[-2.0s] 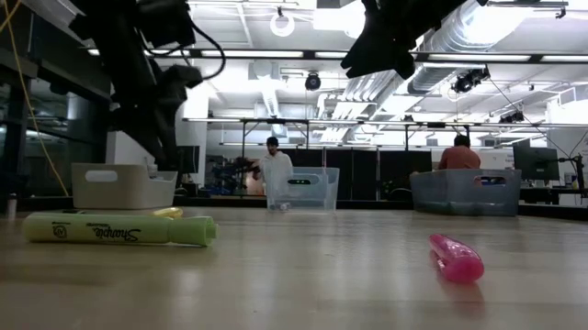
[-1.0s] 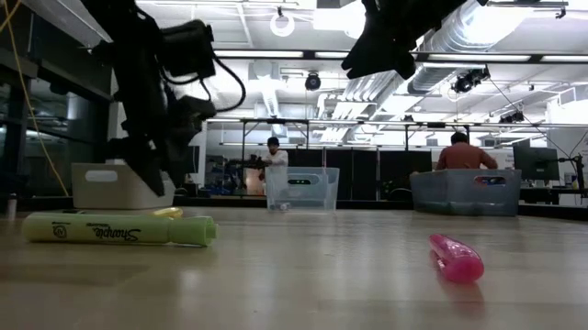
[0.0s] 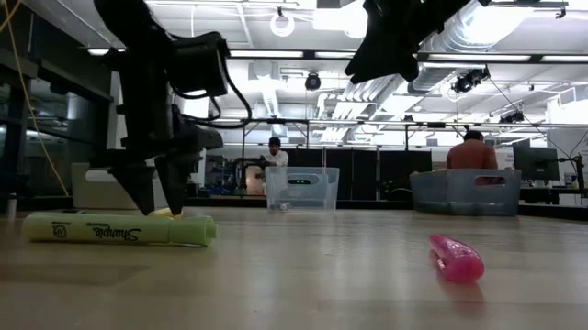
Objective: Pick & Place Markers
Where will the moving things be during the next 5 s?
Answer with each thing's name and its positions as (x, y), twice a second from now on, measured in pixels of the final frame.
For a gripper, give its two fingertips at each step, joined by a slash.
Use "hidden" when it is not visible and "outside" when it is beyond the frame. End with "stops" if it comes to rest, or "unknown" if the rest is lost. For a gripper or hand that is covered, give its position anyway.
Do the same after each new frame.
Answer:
small yellow highlighter: (164, 214) (164, 214) (168, 214) (172, 214) (184, 201) (209, 152) (209, 85) (200, 67) (178, 75) (158, 102) (142, 124)
robot's left gripper: (139, 223)/(163, 223) (156, 217)/(171, 219) (157, 222)/(165, 223) (157, 223)/(160, 224) (181, 199)/(183, 199) (216, 148)/(218, 146) (208, 82)/(211, 81) (200, 65)/(203, 64) (179, 69)/(182, 69) (157, 100)/(160, 100) (143, 120)/(146, 120)

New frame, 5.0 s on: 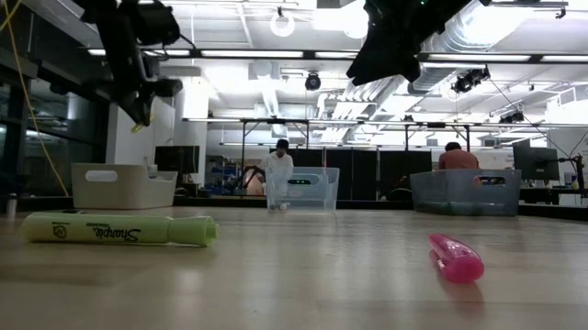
small yellow highlighter: (142, 124) (139, 148) (137, 159) (136, 167) hidden hidden hidden hidden hidden hidden hidden
robot's left gripper: (143, 120)/(146, 120) (139, 143)/(143, 144) (137, 155)/(141, 155) (136, 172)/(139, 173) (135, 185)/(138, 186) (135, 186)/(139, 187) (130, 186)/(140, 188) (137, 153)/(148, 154) (165, 117)/(173, 113) (174, 98)/(172, 90) (162, 107)/(152, 100)

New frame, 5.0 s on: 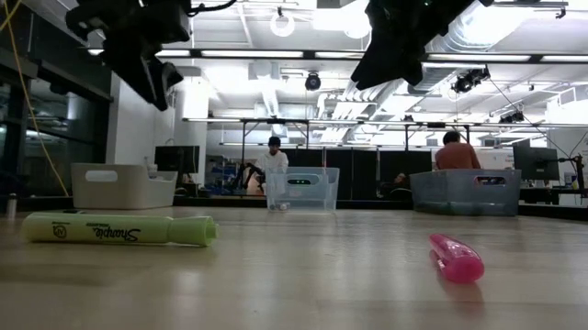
black marker: (86, 214) (86, 214) (86, 214) (86, 214) (86, 214) (97, 203) (150, 151) (203, 98) (250, 45) (276, 9) (281, 3)
robot's left gripper: (162, 107)/(152, 100) (130, 149)/(109, 145) (110, 170)/(77, 162) (109, 189)/(72, 188) (107, 214)/(67, 216) (95, 225)/(73, 227) (85, 219)/(81, 219) (159, 148)/(157, 148) (252, 37)/(252, 37) outside outside
robot's right gripper: (353, 80)/(357, 87) (354, 79)/(357, 87) (354, 78)/(357, 86) (355, 78)/(358, 86) (355, 78)/(358, 86) (355, 78)/(358, 87) (355, 78)/(358, 86) (341, 61)/(344, 70) (323, 16)/(323, 28) outside outside

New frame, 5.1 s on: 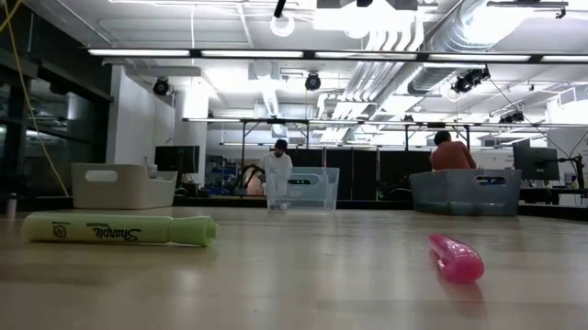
black marker: (282, 2) (291, 1) (291, 1) (290, 0) (291, 1) (297, 2) (309, 19) (314, 56) (310, 88) (297, 117) (288, 146)
robot's left gripper: outside outside outside outside outside outside (166, 39)/(173, 33) (138, 95)/(145, 92) (129, 115)/(138, 109) (129, 90)/(135, 79) (128, 90)/(134, 79)
robot's right gripper: outside outside outside outside outside outside outside (301, 40)/(302, 42) (302, 73)/(303, 75) (284, 109)/(285, 110) (277, 140)/(278, 141)

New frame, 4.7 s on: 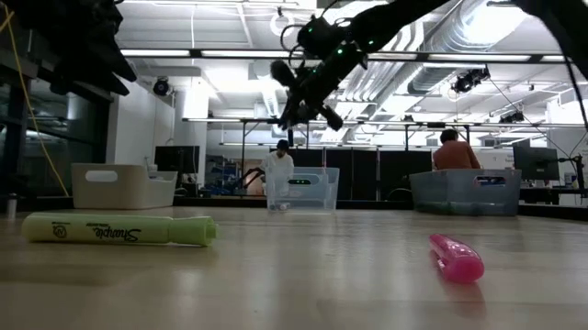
black marker: (289, 130) (288, 159) (297, 179) (297, 184) (296, 200) (296, 205) stops
robot's right gripper: (280, 124)/(282, 125) (281, 160)/(282, 161) (296, 177)/(299, 178) (294, 177)/(298, 178) (291, 176)/(295, 178) (291, 147)/(293, 148) (287, 92)/(289, 93) (293, 53)/(294, 55) (340, 12)/(338, 15) outside (511, 129)/(444, 122)

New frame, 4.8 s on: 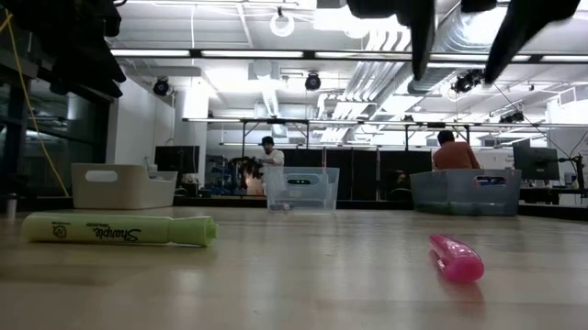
pink highlighter: (455, 257) (455, 257) (455, 257) (451, 257) (444, 256) (419, 228) (365, 163) (311, 98) (268, 38) (251, 6) hidden
robot's left gripper: (121, 92)/(124, 80) (121, 92)/(124, 80) (121, 92)/(124, 80) (118, 94)/(122, 82) (117, 95)/(120, 83) (117, 95)/(120, 83) (117, 95)/(120, 83) (118, 94)/(122, 81) (159, 57)/(159, 39) (213, 19)/outside outside
robot's right gripper: (488, 68)/(427, 67) (514, 158)/(445, 149) (493, 219)/(429, 209) (494, 271)/(433, 259) (501, 285)/(478, 281) (487, 284)/(478, 283) (442, 247)/(436, 246) (350, 135)/(349, 136) (269, 40)/(270, 42) outside outside

